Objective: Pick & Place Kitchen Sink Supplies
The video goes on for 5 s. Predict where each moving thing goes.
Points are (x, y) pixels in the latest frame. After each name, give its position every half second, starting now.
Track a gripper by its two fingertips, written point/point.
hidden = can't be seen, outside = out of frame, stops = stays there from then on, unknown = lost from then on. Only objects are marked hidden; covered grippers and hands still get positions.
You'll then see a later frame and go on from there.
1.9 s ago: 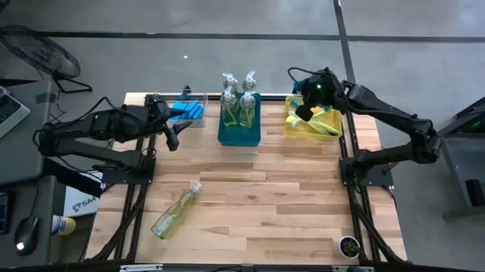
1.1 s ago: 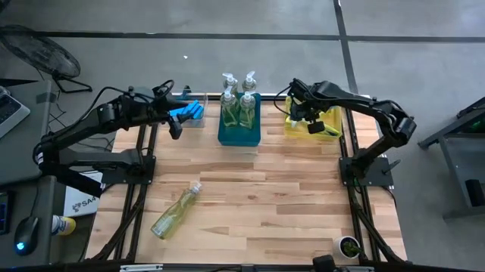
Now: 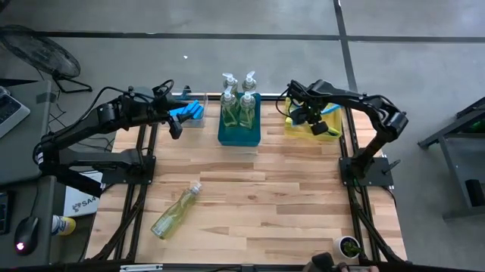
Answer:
robot's left gripper: (188, 104)/(193, 113) (188, 105)/(193, 114) (188, 105)/(193, 114) (189, 107)/(193, 116) (187, 109)/(192, 118) (187, 109)/(192, 118) (187, 109)/(192, 118) (187, 110)/(191, 119) (181, 128)/(185, 135) (178, 150)/(182, 157) (178, 168)/(183, 176)
robot's right gripper: (311, 120)/(310, 119) (315, 126)/(313, 121) (317, 118)/(318, 108) (319, 130)/(317, 121) (315, 128)/(313, 120) (313, 124)/(313, 123) (306, 117)/(306, 116) (308, 117)/(306, 110) (304, 116)/(307, 106) (295, 134)/(300, 124) (286, 148)/(289, 138)

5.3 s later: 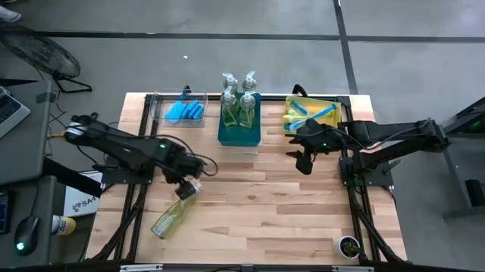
green soap pump bottle: (175, 213) (175, 213) (175, 213) (174, 213) (174, 214) (172, 215) (171, 215) (175, 212) (195, 190) (215, 169) (229, 149)
robot's left gripper: (177, 181)/(184, 192) (179, 190)/(188, 203) (185, 186)/(195, 197) (182, 190)/(192, 201) (182, 193)/(191, 205) (185, 192)/(193, 203) (184, 194)/(189, 204) (181, 192)/(186, 202) (193, 181)/(197, 192) (226, 152)/(229, 164) (241, 115)/(245, 128)
robot's right gripper: (285, 153)/(288, 143) (285, 155)/(288, 144) (285, 155)/(288, 144) (286, 155)/(288, 145) (286, 155)/(289, 145) (286, 155)/(289, 145) (286, 155)/(289, 144) (286, 155)/(289, 144) (286, 155)/(289, 144) (296, 146)/(302, 138) (306, 139)/(312, 131)

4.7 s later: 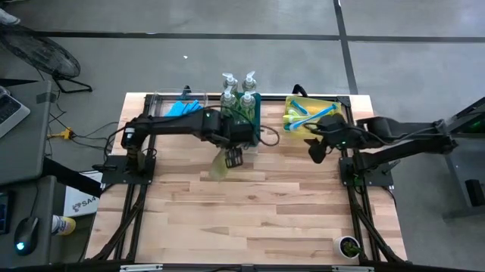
green soap pump bottle: (224, 160) (232, 141) (239, 125) stops
robot's left gripper: (233, 136)/(236, 148) (242, 105)/(248, 116) (237, 97)/(245, 106) (233, 101)/(243, 109) (234, 106)/(243, 113) (233, 108)/(247, 120) (232, 105)/(245, 117) (227, 100)/(240, 114) (185, 95)/(201, 109) (189, 126)/(200, 138) (191, 135)/(195, 145)
robot's right gripper: (303, 141)/(309, 133) (305, 140)/(311, 132) (305, 140)/(311, 132) (305, 140)/(311, 132) (305, 140)/(311, 132) (305, 142)/(311, 134) (305, 143)/(311, 135) (316, 144)/(322, 136) (325, 131)/(331, 123) (306, 143)/(306, 136) (304, 146)/(304, 139)

